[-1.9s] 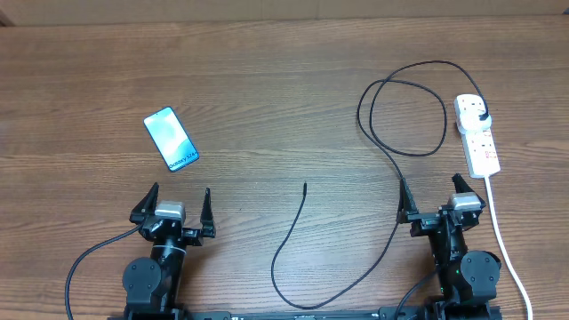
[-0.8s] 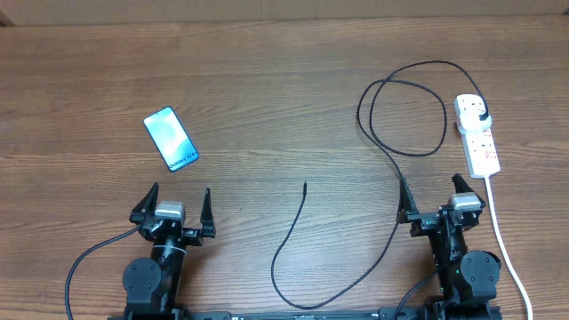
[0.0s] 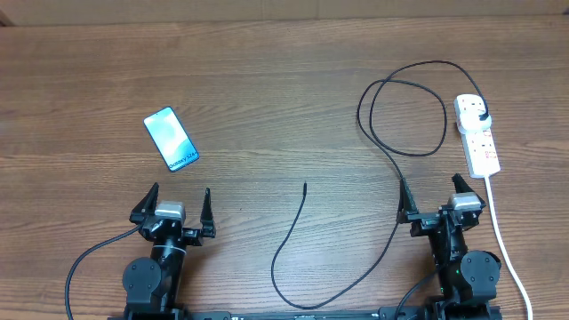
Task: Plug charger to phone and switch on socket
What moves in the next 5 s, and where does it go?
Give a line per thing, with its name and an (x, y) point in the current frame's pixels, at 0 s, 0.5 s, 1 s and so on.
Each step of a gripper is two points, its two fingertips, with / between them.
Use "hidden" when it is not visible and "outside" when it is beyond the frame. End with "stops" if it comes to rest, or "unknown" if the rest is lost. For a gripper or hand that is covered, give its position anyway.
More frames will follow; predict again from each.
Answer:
robot's left gripper: (158, 185)/(207, 190) (158, 185)/(207, 190) (158, 185)/(207, 190) (158, 185)/(207, 190) (159, 188)/(206, 192) (145, 191)/(196, 193) (131, 192)/(184, 188) (119, 164)/(175, 159) (120, 148)/(176, 139) (139, 139)/(191, 131) (158, 151)/(205, 141)

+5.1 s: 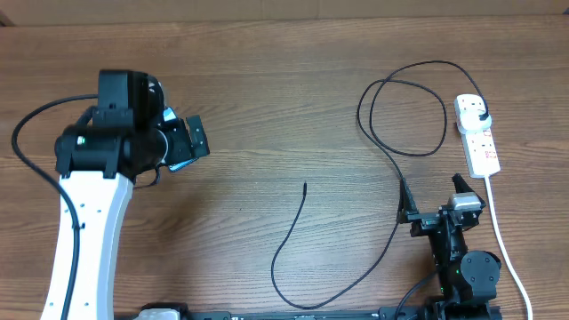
robot's left gripper: (157, 154)/(204, 140) (153, 147)/(198, 126) (144, 152)/(184, 128) (139, 136)/(180, 111) (140, 140)/(181, 117) (134, 132)/(175, 108) (140, 137)/(179, 115) (144, 143)/(182, 121) (150, 148)/(187, 127) (151, 146)/(187, 124) (155, 151)/(190, 131)

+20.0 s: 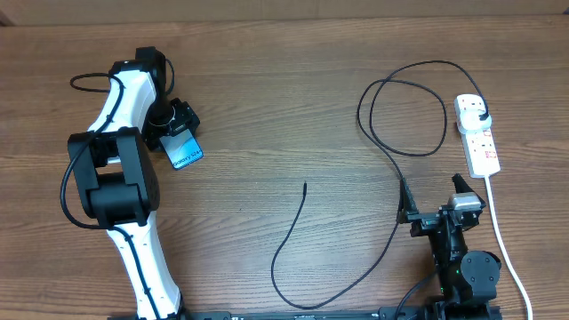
smartphone with blue screen: (175, 137) (175, 137) (175, 137) (175, 137) (173, 126) (188, 111) (240, 104) (276, 94) (282, 86) stops
robot's left gripper: (165, 149)/(193, 132) (166, 148)/(191, 133) (167, 148)/(191, 133) (167, 148)/(191, 133) (162, 133)/(187, 118) (182, 121)/(205, 102) (246, 117)/(263, 92) (274, 106)/(282, 74) (279, 99)/(283, 64) stops

